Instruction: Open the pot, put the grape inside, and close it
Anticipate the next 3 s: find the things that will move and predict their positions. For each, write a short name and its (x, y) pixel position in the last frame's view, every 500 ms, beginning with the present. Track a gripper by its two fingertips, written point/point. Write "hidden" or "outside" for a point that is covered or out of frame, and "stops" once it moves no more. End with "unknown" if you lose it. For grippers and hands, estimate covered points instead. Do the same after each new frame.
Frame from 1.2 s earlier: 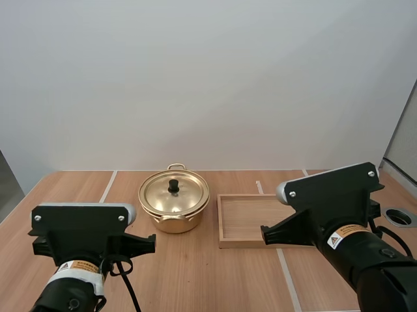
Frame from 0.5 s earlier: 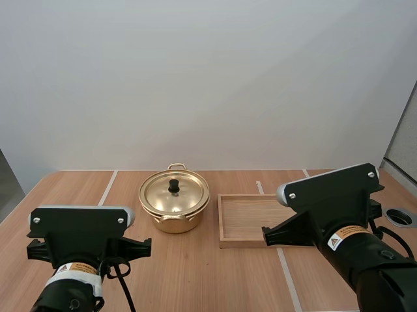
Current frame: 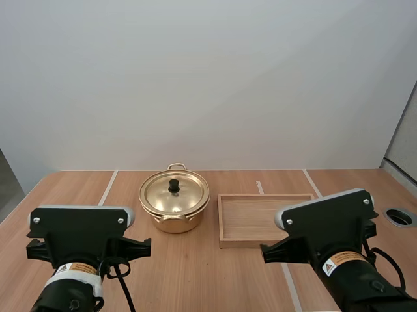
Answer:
robot's left gripper: (106, 221)/(106, 221) (89, 213)/(89, 213) (107, 212)/(107, 212) (116, 223)/(117, 223) (125, 222)/(125, 222) stops
robot's right gripper: (298, 217)/(298, 217) (294, 231)/(294, 231) stops

